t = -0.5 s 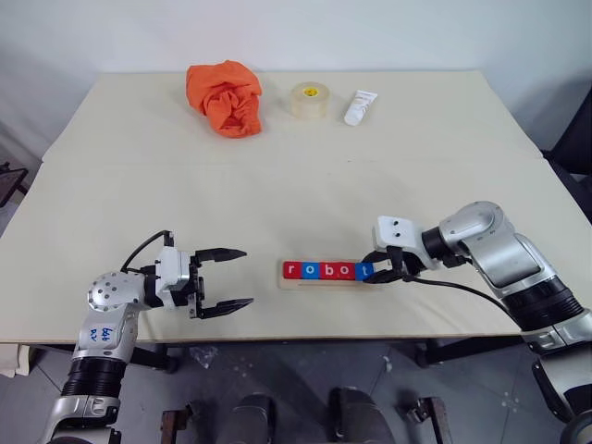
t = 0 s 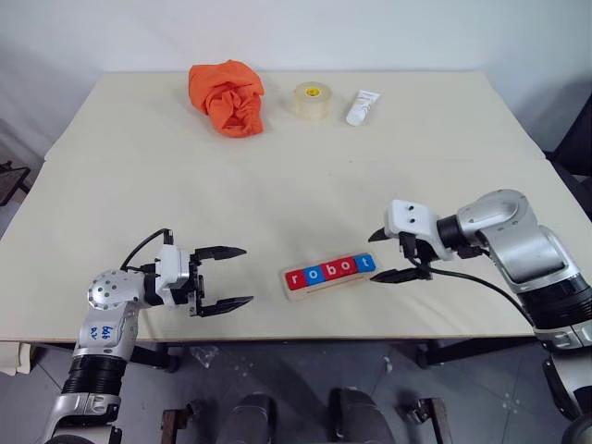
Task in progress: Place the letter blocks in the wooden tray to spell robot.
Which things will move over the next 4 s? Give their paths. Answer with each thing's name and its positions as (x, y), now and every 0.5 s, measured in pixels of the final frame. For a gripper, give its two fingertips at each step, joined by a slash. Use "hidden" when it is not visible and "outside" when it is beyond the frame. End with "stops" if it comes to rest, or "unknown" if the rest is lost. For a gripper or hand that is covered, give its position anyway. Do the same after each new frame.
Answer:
left gripper: (247, 252)/(253, 297) (247, 251)/(254, 296) (248, 250)/(254, 296) (247, 252)/(254, 297) (246, 252)/(254, 298) (246, 252)/(253, 297) (236, 238)/(248, 280) (225, 229)/(240, 269) (210, 235)/(222, 275)
right gripper: (367, 241)/(369, 279) (369, 253)/(370, 274) (370, 265)/(370, 268) (364, 261)/(365, 263) (358, 255)/(359, 257) (355, 251)/(356, 253) (380, 246)/(380, 260) (411, 244)/(410, 272) (452, 253)/(451, 294)

